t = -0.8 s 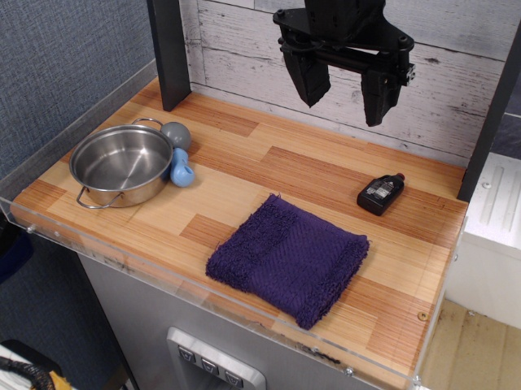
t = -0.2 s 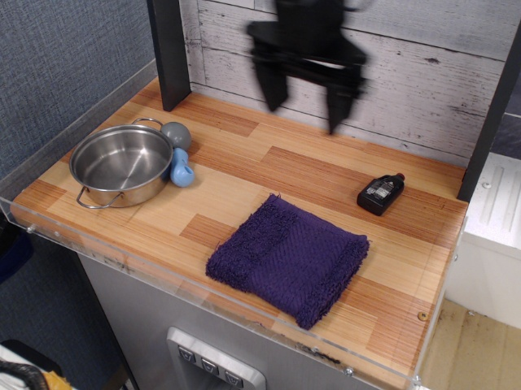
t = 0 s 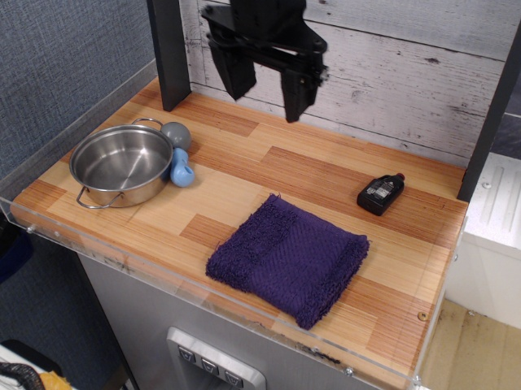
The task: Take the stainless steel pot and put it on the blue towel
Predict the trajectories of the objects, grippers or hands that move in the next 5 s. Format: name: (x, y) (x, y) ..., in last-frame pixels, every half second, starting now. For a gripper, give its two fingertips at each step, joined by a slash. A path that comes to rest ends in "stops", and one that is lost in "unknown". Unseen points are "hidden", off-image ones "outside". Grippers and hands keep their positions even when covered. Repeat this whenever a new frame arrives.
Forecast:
stainless steel pot: (122, 165) (122, 165) (122, 165) (122, 165) (122, 165) (125, 166) (133, 168) (129, 160) (107, 129) (113, 116) (186, 141)
gray scoop with blue handle: (178, 153) (178, 153) (178, 153) (178, 153) (178, 153) (182, 152) (195, 151) (197, 151) (200, 151) (213, 149) (226, 148)
black robot gripper: (236, 100)/(291, 122) (178, 104)/(222, 129) (133, 128)/(176, 155) (118, 153)/(158, 180) (120, 172)/(154, 196) (145, 183)/(168, 200) (155, 190)/(165, 198) (149, 177)/(160, 185) (124, 138)/(134, 146) (130, 122)/(140, 131) (206, 150)/(217, 160)

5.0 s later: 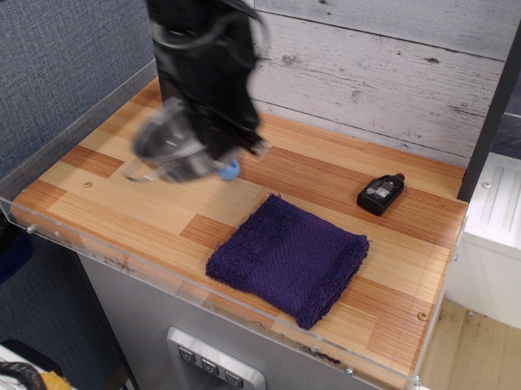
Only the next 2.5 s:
stainless steel pot: (186, 141) (248, 192) (274, 225) (273, 236) stops
gray scoop with blue handle: (226, 148) (224, 148) (217, 149) stops
dark blue towel: (288, 258) (288, 258) (288, 258) (280, 258) stops
black robot gripper: (206, 150)/(217, 160) (274, 219)/(286, 226) (296, 257)/(308, 266) (285, 267)/(307, 287) (273, 242)/(314, 280) (266, 219)/(323, 271)

